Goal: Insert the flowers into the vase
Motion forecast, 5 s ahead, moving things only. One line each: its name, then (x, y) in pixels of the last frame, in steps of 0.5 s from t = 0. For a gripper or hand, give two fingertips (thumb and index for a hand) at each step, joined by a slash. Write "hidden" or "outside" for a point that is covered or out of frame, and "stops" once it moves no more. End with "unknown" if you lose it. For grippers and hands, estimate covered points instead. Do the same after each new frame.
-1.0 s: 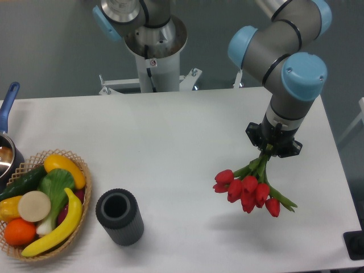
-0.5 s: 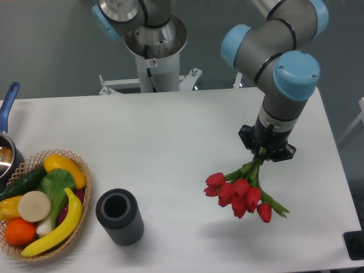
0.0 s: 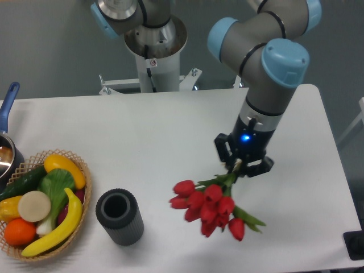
bouquet of red tulips: (215, 203) (177, 209) (151, 217) (126, 204) (97, 201) (82, 204) (79, 206) (78, 207) (81, 204) (88, 201) (99, 200)
gripper: (233, 177)/(232, 176) (188, 197)/(188, 197) (161, 219)/(161, 218) (135, 212)/(133, 210) (108, 213)/(104, 208) (93, 216)/(90, 211) (93, 217)/(89, 211) (91, 216)/(88, 210) (93, 215)/(90, 210) (101, 213)/(97, 207) (112, 209)/(107, 200)

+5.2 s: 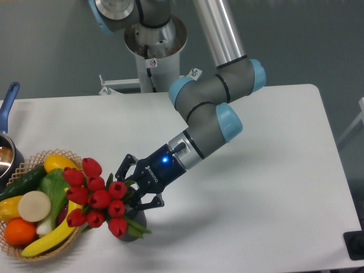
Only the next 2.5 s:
bouquet of red tulips: (103, 200) (111, 202) (114, 203) (114, 203) (113, 192) (109, 161)
dark grey ribbed vase: (123, 214) (123, 213) (123, 213) (123, 213) (122, 201) (118, 175)
human hand: outside outside outside (107, 268)/(137, 257) (108, 238)/(139, 225) (106, 196)/(139, 184)
gripper: (116, 212)/(108, 197) (124, 214)/(109, 189) (133, 207)/(114, 178) (161, 180)/(136, 153) (212, 165)/(182, 147) (254, 156)/(223, 144)

